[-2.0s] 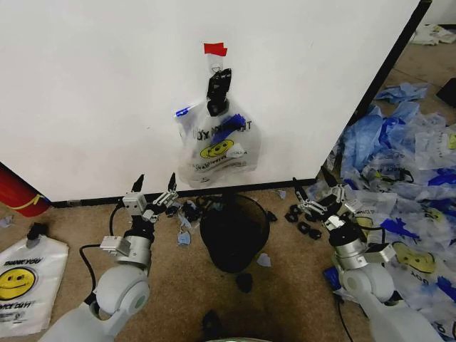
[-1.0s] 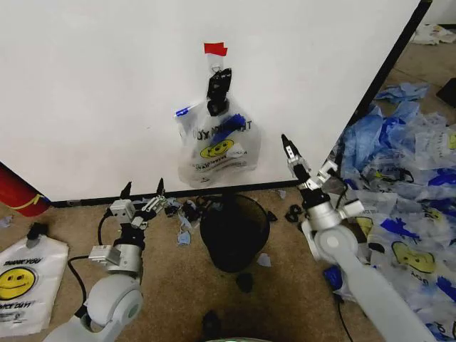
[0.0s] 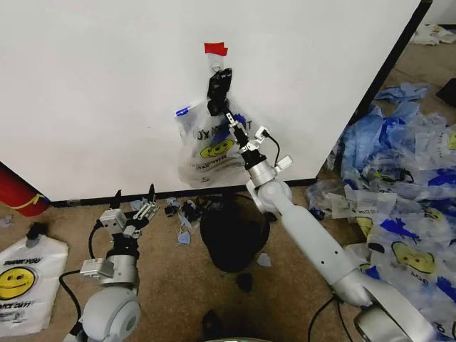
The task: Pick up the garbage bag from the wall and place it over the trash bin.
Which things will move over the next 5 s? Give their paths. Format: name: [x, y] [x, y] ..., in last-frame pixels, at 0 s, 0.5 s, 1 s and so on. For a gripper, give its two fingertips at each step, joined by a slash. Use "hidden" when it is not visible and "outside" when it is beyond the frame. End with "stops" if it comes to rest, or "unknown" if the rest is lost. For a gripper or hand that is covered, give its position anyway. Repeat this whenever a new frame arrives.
clear plastic bag with blue handles: [219, 143] [219, 143] [219, 143] [218, 143] [217, 143] [217, 143] [217, 144] [217, 146] [217, 149] [217, 152] [218, 154]
robot's left gripper: [120, 191]/[151, 185] [121, 195]/[151, 188] [124, 195]/[154, 189] [125, 197]/[155, 191] [127, 201]/[156, 195] [130, 203]/[159, 197] [133, 205]/[162, 199] [133, 205]/[162, 199] stops
robot's right gripper: [229, 113]/[226, 104] [217, 109]/[213, 100] [223, 112]/[219, 104] [220, 107]/[216, 99] [216, 107]/[213, 101] [214, 105]/[213, 103] [216, 106]/[216, 106] [221, 112]/[221, 112] [232, 126]/[232, 126] [235, 153]/[235, 153] [242, 171]/[242, 171]

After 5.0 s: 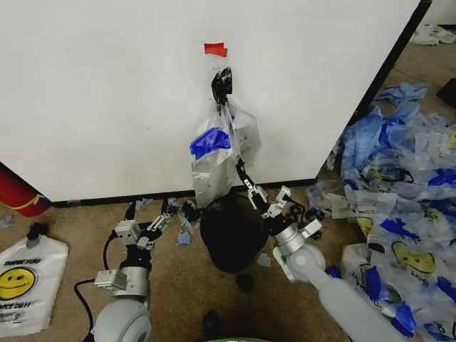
clear plastic bag with blue handles: [218, 154] [221, 155] [227, 157] [233, 158] [233, 159] [233, 161] [233, 161] [234, 161] [235, 162] [234, 160] [232, 158]
robot's left gripper: [135, 202]/[165, 197] [136, 201]/[165, 196] [137, 201]/[166, 196] [138, 199]/[167, 195] [138, 199]/[167, 195] [140, 201]/[169, 196] [142, 200]/[170, 196] [144, 202]/[172, 198] [144, 200]/[172, 195] [147, 196]/[175, 192] [170, 175]/[195, 174]
robot's right gripper: [242, 171]/[242, 171] [242, 176]/[242, 176] [244, 189]/[244, 189] [246, 197]/[246, 197] [245, 209]/[245, 209] [245, 215]/[245, 215] [247, 219]/[247, 219] [246, 226]/[246, 226] [247, 231]/[247, 231] [248, 228]/[248, 228] [242, 219]/[242, 219]

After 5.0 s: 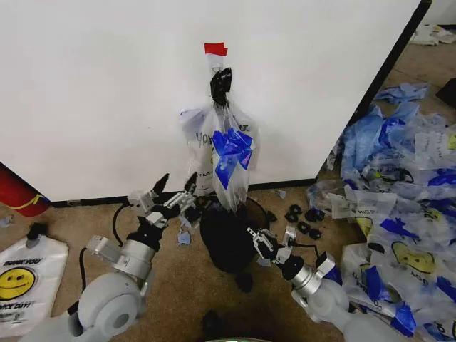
clear plastic bag with blue handles: [232, 158] [228, 160] [226, 160] [226, 160] [227, 161] [227, 162] [225, 162] [224, 162] [224, 161] stops
robot's left gripper: [170, 175]/[195, 174] [192, 160]/[218, 169] [204, 161]/[229, 171] [209, 165]/[232, 175] [216, 169]/[233, 176] [223, 173]/[228, 175] [221, 175]/[221, 175] [215, 170]/[215, 170] [211, 164]/[211, 164] stops
robot's right gripper: [242, 219]/[242, 219] [232, 227]/[232, 227] [231, 229]/[231, 229] [230, 230]/[230, 230] [232, 229]/[232, 229] [230, 230]/[230, 230] [227, 233]/[227, 233] [229, 229]/[229, 229] [233, 226]/[233, 226] [253, 211]/[249, 214] [283, 162]/[270, 174]

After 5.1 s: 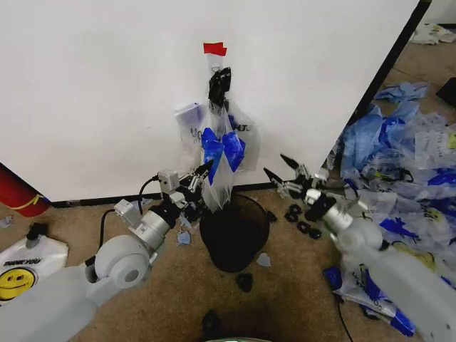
robot's left gripper: [210, 161]/[211, 161] [207, 161]/[207, 161] [210, 164]/[211, 164] [212, 164]/[213, 164] [213, 169]/[213, 169] [213, 171]/[213, 171] [209, 170]/[209, 170] [206, 174]/[206, 174] [205, 176]/[205, 176] [206, 178]/[207, 178] [209, 183]/[209, 183]
robot's right gripper: [280, 152]/[267, 166] [242, 145]/[228, 160] [236, 141]/[223, 156] [229, 149]/[222, 158] [230, 152]/[227, 156] [232, 154]/[232, 155] [246, 147]/[245, 147] [259, 154]/[259, 154] [257, 155]/[256, 155] [258, 147]/[250, 154] [257, 137]/[242, 148]

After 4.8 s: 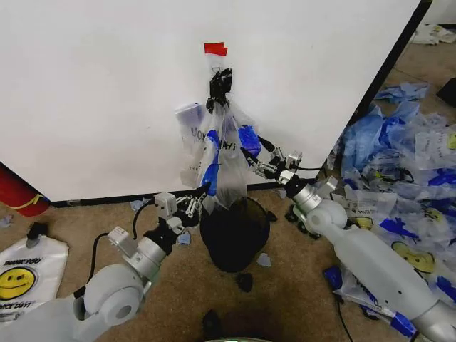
clear plastic bag with blue handles: [227, 162] [227, 162] [226, 162] [226, 163] [228, 163] [229, 166] [228, 170] [228, 175] [228, 186] [236, 188] [243, 183]
robot's left gripper: [208, 183]/[208, 183] [209, 184]/[209, 184] [209, 183]/[210, 183] [210, 184]/[210, 184] [209, 186]/[209, 186] [211, 196]/[211, 196] [213, 199]/[213, 199] [215, 207]/[215, 207] [216, 218]/[216, 218] [215, 209]/[215, 209] [212, 186]/[212, 186]
robot's right gripper: [259, 137]/[246, 148] [252, 136]/[239, 146] [246, 137]/[241, 141] [245, 140]/[244, 140] [251, 148]/[251, 148] [253, 153]/[253, 153] [252, 162]/[252, 162] [251, 173]/[251, 173] [253, 177]/[253, 177] [264, 168]/[264, 168] [275, 162]/[275, 162]

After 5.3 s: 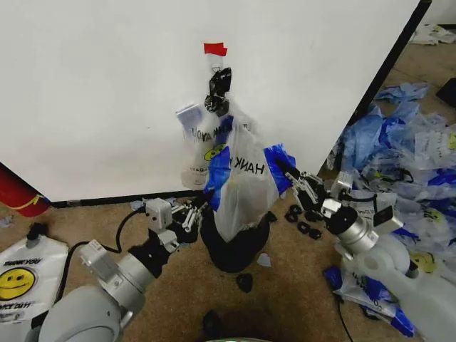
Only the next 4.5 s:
clear plastic bag with blue handles: [245, 181] [240, 190] [235, 192] [230, 194] [231, 195] [239, 195] [241, 203] [245, 216] [248, 228] [252, 237]
robot's left gripper: [211, 190]/[211, 190] [213, 192]/[213, 192] [207, 183]/[207, 183] [208, 185]/[209, 185] [210, 192]/[210, 193] [211, 194]/[211, 194] [209, 205]/[209, 205] [208, 221]/[208, 221] [206, 230]/[206, 230] [203, 247]/[204, 247]
robot's right gripper: [280, 160]/[280, 160] [270, 172]/[270, 172] [278, 154]/[278, 154] [260, 165]/[260, 165] [263, 168]/[263, 168] [275, 168]/[275, 168] [274, 190]/[274, 190] [289, 216]/[289, 216] [293, 232]/[293, 232] [298, 237]/[297, 238]

